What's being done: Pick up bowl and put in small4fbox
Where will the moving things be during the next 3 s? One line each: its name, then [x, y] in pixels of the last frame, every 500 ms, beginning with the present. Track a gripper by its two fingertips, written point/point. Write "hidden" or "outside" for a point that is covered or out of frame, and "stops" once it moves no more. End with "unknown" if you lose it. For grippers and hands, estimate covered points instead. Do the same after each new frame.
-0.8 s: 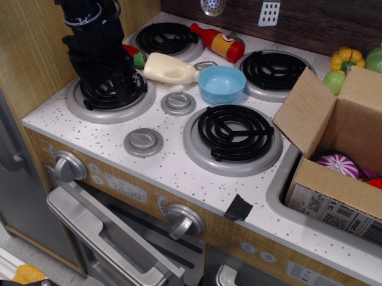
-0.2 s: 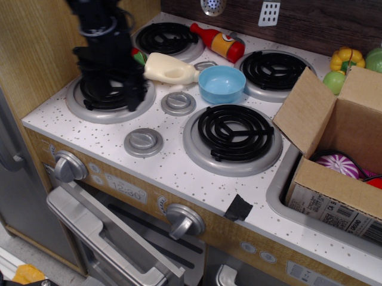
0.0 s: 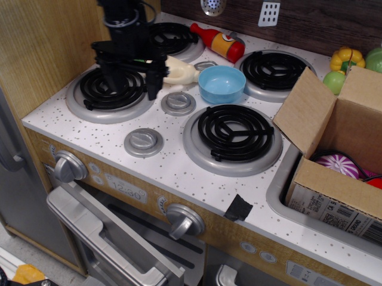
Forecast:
light blue bowl: [221, 85] [221, 85] [221, 85] [221, 85] [224, 85] [230, 72] [230, 45]
black robot gripper: [116, 92]/[152, 99] [158, 87]/[195, 86] [183, 87]/[219, 83] [184, 92]/[213, 88] [198, 98]/[209, 94] [202, 83]/[213, 79] [196, 58]/[209, 52]

